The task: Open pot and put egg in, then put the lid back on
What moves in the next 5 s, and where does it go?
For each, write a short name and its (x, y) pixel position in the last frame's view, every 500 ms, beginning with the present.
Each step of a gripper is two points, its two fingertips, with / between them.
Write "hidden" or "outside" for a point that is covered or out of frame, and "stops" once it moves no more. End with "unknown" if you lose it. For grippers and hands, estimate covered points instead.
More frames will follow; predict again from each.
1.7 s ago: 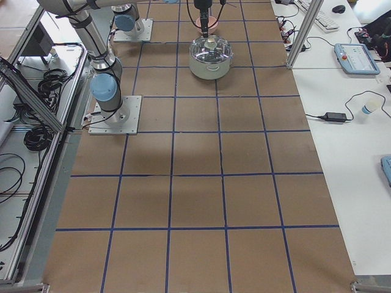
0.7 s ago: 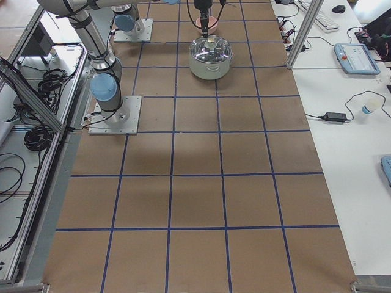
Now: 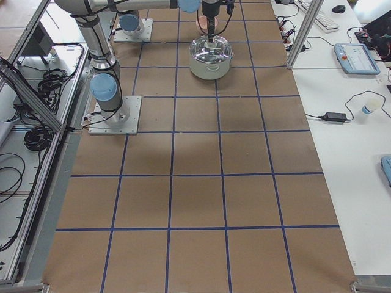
robot's left gripper: outside outside/(200, 6) (203, 7)/(203, 14) (204, 9)/(203, 16) (205, 12)/(205, 20) (203, 17)/(204, 25) (203, 20)/(204, 28) (203, 20)/(205, 28) stops
robot's right gripper: (210, 30)/(211, 42) (217, 22)/(219, 33) (215, 33)/(216, 43) (213, 38)/(214, 47) (211, 39)/(212, 48) (211, 40)/(212, 47) (212, 36)/(213, 41) (214, 35)/(213, 41) (214, 40)/(214, 47) stops

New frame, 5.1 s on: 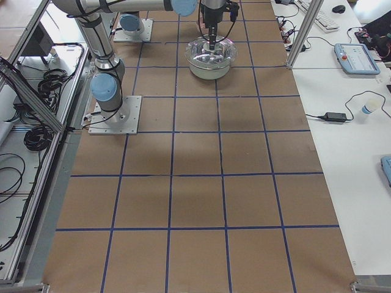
robot's left gripper: (204, 23)/(206, 31) (204, 24)/(206, 32) (205, 23)/(208, 31) (205, 25)/(207, 32) (205, 26)/(207, 33) (205, 27)/(206, 33) (205, 28)/(207, 32) (206, 28)/(207, 31) (208, 25)/(209, 29) (208, 20)/(209, 24) (212, 12)/(213, 16)

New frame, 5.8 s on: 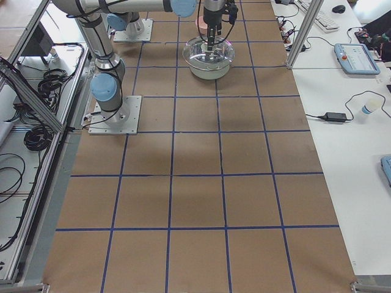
robot's left gripper: (218, 30)/(220, 34) (220, 38)/(220, 42) (217, 42)/(217, 46) (214, 45)/(213, 50) (216, 40)/(215, 47) (219, 27)/(219, 36) (215, 9)/(215, 18) outside outside outside outside

